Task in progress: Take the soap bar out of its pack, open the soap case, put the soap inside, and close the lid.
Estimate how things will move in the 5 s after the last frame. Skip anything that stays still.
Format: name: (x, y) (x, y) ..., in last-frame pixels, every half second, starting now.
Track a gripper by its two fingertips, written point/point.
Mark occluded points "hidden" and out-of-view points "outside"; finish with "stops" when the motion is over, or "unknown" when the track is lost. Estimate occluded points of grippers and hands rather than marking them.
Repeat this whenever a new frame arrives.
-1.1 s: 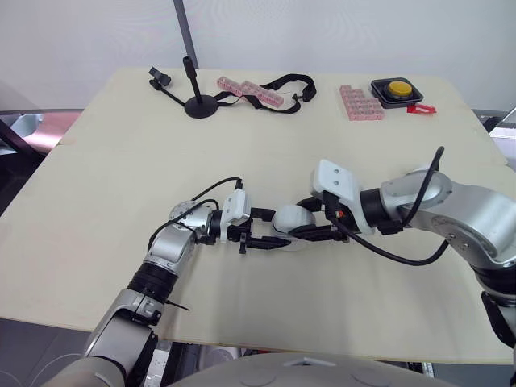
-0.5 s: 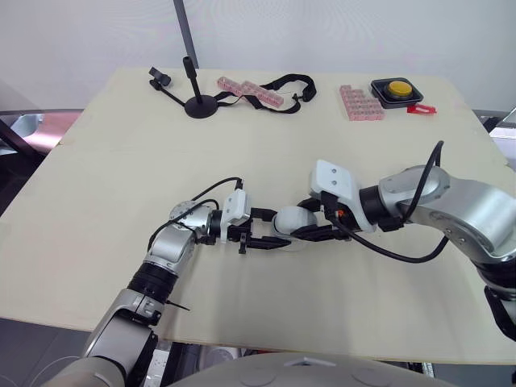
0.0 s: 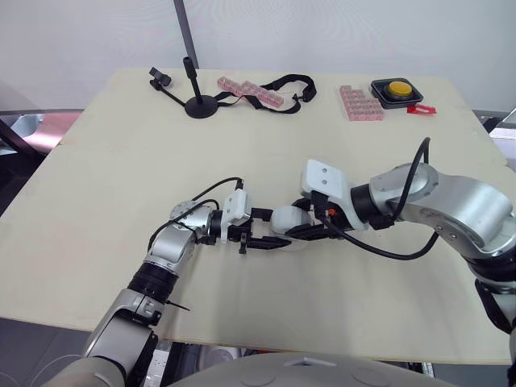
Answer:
right gripper: (285, 234)/(288, 208) (286, 235)/(289, 209) (289, 248)/(293, 212) (296, 252)/(300, 214) (317, 253)/(320, 219) (351, 244)/(352, 218) (335, 218)/(334, 215) (297, 224)/(297, 221) (290, 220)/(290, 217) stops

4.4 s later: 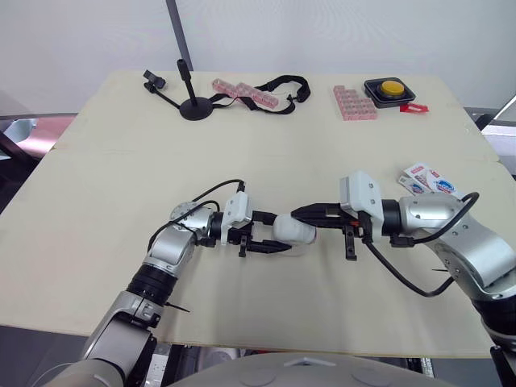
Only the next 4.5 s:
white soap case body: (293, 238) (293, 238) (293, 238) (292, 238) (292, 238) (292, 239) (289, 241) (281, 251) stops
white soap case lid: (294, 229) (294, 228) (294, 228) (293, 227) (293, 227) (293, 227) (289, 224) (281, 223) stops
left gripper: (292, 247)/(291, 221) (292, 247)/(291, 221) (292, 247)/(291, 221) (292, 247)/(291, 221) (292, 247)/(291, 222) (292, 248)/(291, 223) (290, 246)/(287, 225) (284, 246)/(280, 238) (284, 246)/(280, 243) (288, 249)/(284, 246)
right gripper: (290, 215)/(290, 213) (291, 218)/(291, 215) (292, 220)/(292, 218) (292, 221)/(292, 218) (292, 218)/(292, 216) (313, 204)/(313, 201) (334, 206)/(334, 202) (338, 240)/(339, 216) (332, 256)/(333, 214) (330, 255)/(331, 210)

